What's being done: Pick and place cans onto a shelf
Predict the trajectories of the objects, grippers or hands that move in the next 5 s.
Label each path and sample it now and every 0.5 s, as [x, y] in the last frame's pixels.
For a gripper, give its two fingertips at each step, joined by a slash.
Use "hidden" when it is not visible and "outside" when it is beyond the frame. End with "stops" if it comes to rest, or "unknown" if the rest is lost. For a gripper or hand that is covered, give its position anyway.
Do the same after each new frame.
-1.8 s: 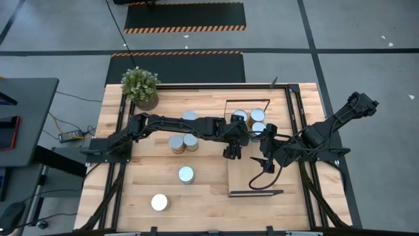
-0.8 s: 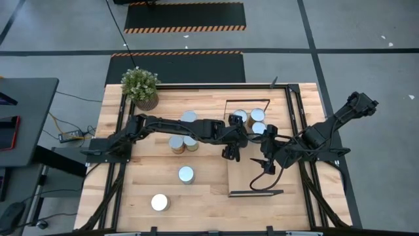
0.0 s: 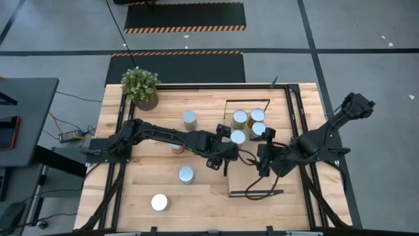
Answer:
pale-labelled can with silver lid: [190, 121] [190, 121] [190, 121] [190, 121] [190, 121] [190, 121] [191, 121] [192, 121] [198, 126] [210, 137] [222, 149]
robot's left gripper: [227, 137]/[223, 154] [217, 140]/[213, 156] [202, 135]/[201, 152] [185, 120]/[188, 137] [178, 108]/[185, 121] [177, 111]/[182, 125] [186, 114]/[189, 128] [190, 114]/[192, 125] [196, 113]/[198, 125] [207, 129]/[208, 142] [218, 141]/[219, 155]
robot's right gripper: [247, 158]/[250, 140] [237, 151]/[241, 134] [233, 141]/[237, 125] [234, 144]/[238, 127] [236, 158]/[239, 140] [235, 158]/[239, 140] [236, 158]/[239, 140] [237, 157]/[240, 139] [242, 157]/[244, 139] [247, 154]/[251, 135] [248, 153]/[252, 135]

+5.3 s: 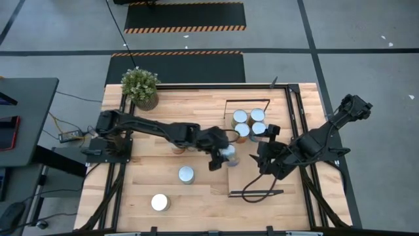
pale-labelled can with silver lid: [230, 155] [234, 155] [238, 157] [239, 153] [239, 152] [240, 149] stops
robot's left gripper: [226, 147]/[228, 160] [233, 147]/[234, 161] [236, 145]/[235, 161] [235, 141]/[235, 158] [235, 141]/[235, 158] [233, 136]/[234, 153] [233, 136]/[233, 153] [231, 136]/[232, 153] [231, 133]/[233, 150] [229, 130]/[230, 147] [210, 133]/[210, 150]

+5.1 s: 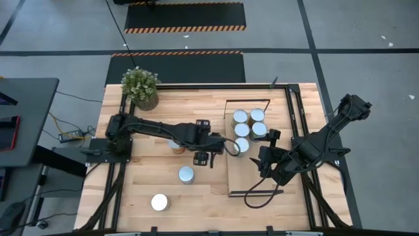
yellow-green can with silver lid: [191, 142] hidden [191, 142] [191, 142] [192, 142] [192, 141] [193, 141] [202, 141] [214, 135] [220, 128] [223, 127]
robot's left gripper: [207, 133]/[206, 150] [193, 131]/[195, 146] [180, 129]/[184, 143] [185, 132]/[188, 146] [185, 131]/[187, 147] [190, 131]/[191, 147] [193, 132]/[195, 147] [199, 131]/[200, 144] [212, 127]/[215, 141] [217, 120]/[224, 132] [219, 120]/[228, 131]
robot's right gripper: [250, 158]/[254, 139] [243, 156]/[246, 138] [242, 151]/[245, 134] [240, 157]/[242, 139] [240, 158]/[243, 140] [240, 158]/[243, 140] [242, 160]/[244, 142] [245, 160]/[247, 141] [237, 153]/[243, 135] [225, 144]/[234, 127] [220, 135]/[229, 119]

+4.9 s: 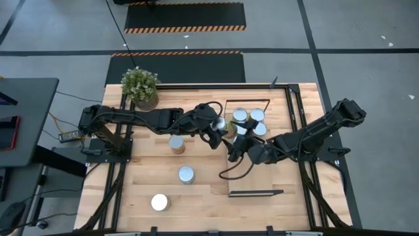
yellow-green can with silver lid: [223, 127] [223, 127] [223, 128] [224, 128] [234, 133] [250, 143] [258, 148] stops
robot's left gripper: [219, 120]/[227, 131] [220, 120]/[228, 132] [222, 120]/[228, 135] [224, 114]/[229, 130] [222, 114]/[226, 131] [215, 134]/[216, 152] [212, 145]/[212, 163] [209, 152]/[209, 168] stops
robot's right gripper: [222, 137]/[231, 121] [217, 132]/[225, 117] [218, 135]/[225, 120] [221, 134]/[227, 119] [229, 137]/[235, 121] [247, 155]/[250, 138] [253, 156]/[256, 141] [253, 157]/[257, 143] [257, 156]/[260, 143] [256, 155]/[259, 141] [254, 155]/[258, 139]

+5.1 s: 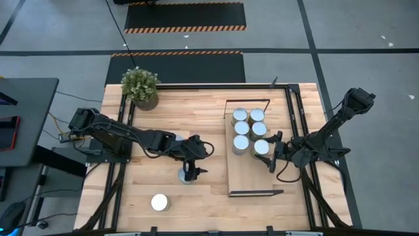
orange-labelled can with silver lid: [177, 145] [177, 145] hidden hidden hidden [177, 145] [178, 145] [179, 146] [181, 146] [187, 148] [193, 149]
robot's left gripper: [208, 155]/[208, 171] [208, 155]/[208, 171] [207, 156]/[207, 172] [190, 143]/[192, 159] [179, 135]/[183, 151] [167, 133]/[172, 147] [163, 140]/[168, 153] [173, 138]/[178, 151] [179, 140]/[184, 153] [182, 141]/[186, 152] [192, 140]/[195, 152]
robot's right gripper: [254, 154]/[258, 139] [252, 153]/[256, 136] [249, 147]/[255, 131] [247, 147]/[252, 130] [246, 153]/[251, 135] [244, 155]/[249, 137] stops

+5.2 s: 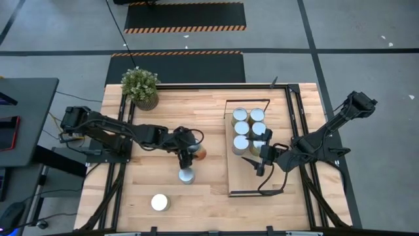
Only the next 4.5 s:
orange-labelled can with silver lid: [196, 150] [206, 152] [223, 158] [237, 163] [238, 164] [239, 162] [236, 162] [236, 165] stops
robot's left gripper: [194, 144]/[198, 156] [204, 147]/[206, 159] [222, 154]/[224, 168] [236, 156]/[237, 170] [237, 157]/[238, 171] [237, 153]/[239, 167] [236, 156]/[237, 170] [237, 158]/[235, 172] [238, 161]/[235, 175] [239, 160]/[237, 174]
robot's right gripper: [242, 156]/[246, 138] [243, 164]/[245, 145] [255, 164]/[256, 145] stops

